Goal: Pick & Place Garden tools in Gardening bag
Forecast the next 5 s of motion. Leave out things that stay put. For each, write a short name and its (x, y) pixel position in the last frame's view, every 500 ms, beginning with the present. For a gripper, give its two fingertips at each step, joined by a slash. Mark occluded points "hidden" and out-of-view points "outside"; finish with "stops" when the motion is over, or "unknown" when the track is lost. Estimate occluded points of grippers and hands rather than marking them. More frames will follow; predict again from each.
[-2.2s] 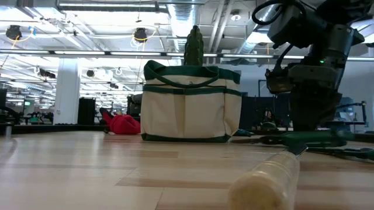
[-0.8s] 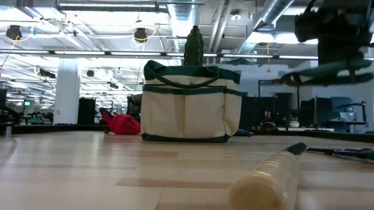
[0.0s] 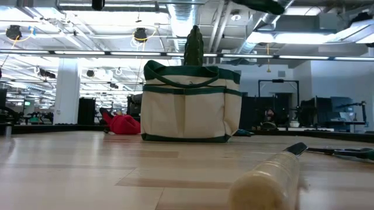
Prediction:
green pruning shears: (254, 2) (221, 0) hidden hidden hidden hidden hidden hidden (192, 16) (191, 26) (190, 42)
robot's left gripper: outside outside outside outside outside outside outside outside outside (188, 17)/(188, 16) (194, 32)/(195, 31)
robot's right gripper: (254, 7)/(254, 7) outside outside outside outside outside outside outside outside outside outside

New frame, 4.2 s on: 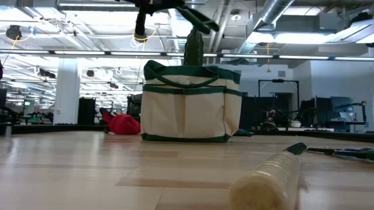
green pruning shears: (192, 16) (190, 32) (189, 49) (188, 62) hidden hidden hidden hidden hidden hidden hidden
robot's left gripper: (183, 3)/(184, 2) (192, 29)/(193, 29) (190, 40)/(190, 39) (181, 52)/(181, 51) (193, 69)/(193, 68) (191, 72)/(193, 69) (181, 23)/(184, 14) outside outside outside outside
robot's right gripper: outside outside outside outside outside outside outside outside outside (195, 26)/(195, 27) (176, 68)/(176, 68)

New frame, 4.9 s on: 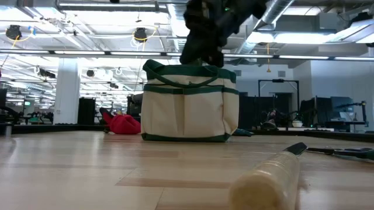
robot's right gripper: (180, 62)/(180, 62) (176, 83)/(176, 83) (183, 87)/(185, 88) (181, 93)/(186, 95) (184, 99)/(189, 101) (181, 90)/(186, 92) (180, 91)/(186, 92) (179, 110)/(184, 109) (172, 97)/(173, 97) (183, 87)/(183, 87) (193, 81)/(194, 81)

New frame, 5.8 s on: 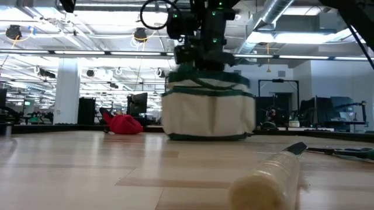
cream and green gardening bag: (208, 105) (212, 105) (212, 105) (212, 105) (212, 105) (212, 105) (212, 105) (208, 105) (204, 104) (201, 104) (201, 104)
robot's left gripper: outside outside outside (120, 3)/(120, 2) (125, 4)/(125, 4) (129, 4)/(129, 4) (158, 40)/(158, 40) (163, 71)/(163, 71) (153, 90)/(153, 89) (154, 88)/(154, 88) (154, 87)/(154, 87)
robot's right gripper: (204, 103)/(204, 103) (195, 80)/(192, 81) (209, 49)/(209, 49) (213, 28)/(213, 28) outside outside (272, 55)/(272, 55) (263, 97)/(263, 97) (243, 110)/(243, 110) (239, 108)/(239, 108) (230, 98)/(230, 98)

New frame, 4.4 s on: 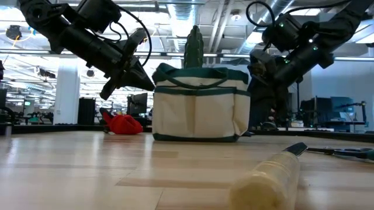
robot's left gripper: (154, 88)/(154, 88) (154, 87)/(154, 87) (153, 78)/(153, 78) (132, 27)/(132, 27) (129, 17)/(129, 17) (126, 38)/(126, 38) (134, 43)/(134, 43) (130, 67)/(130, 67) (128, 80)/(128, 80) (126, 95)/(122, 95) (130, 102)/(123, 105)
robot's right gripper: (239, 108)/(239, 108) (233, 102)/(233, 102) (238, 97)/(238, 97) (239, 33)/(239, 33) (244, 4)/(244, 4) outside outside outside outside outside outside

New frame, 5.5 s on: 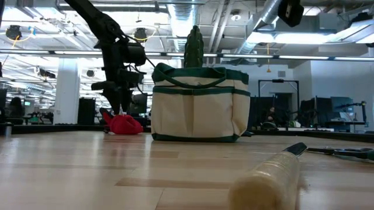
robot's left gripper: (124, 111)/(117, 113) (124, 96)/(121, 100) (128, 58)/(127, 61) (132, 40)/(133, 42) (139, 38)/(141, 40) (144, 57)/(146, 54) (142, 61)/(141, 58) (143, 60)/(143, 57) (147, 58)/(147, 56) (150, 56)/(151, 54) (142, 62)/(140, 64)
robot's right gripper: outside (257, 4)/(257, 4) stops

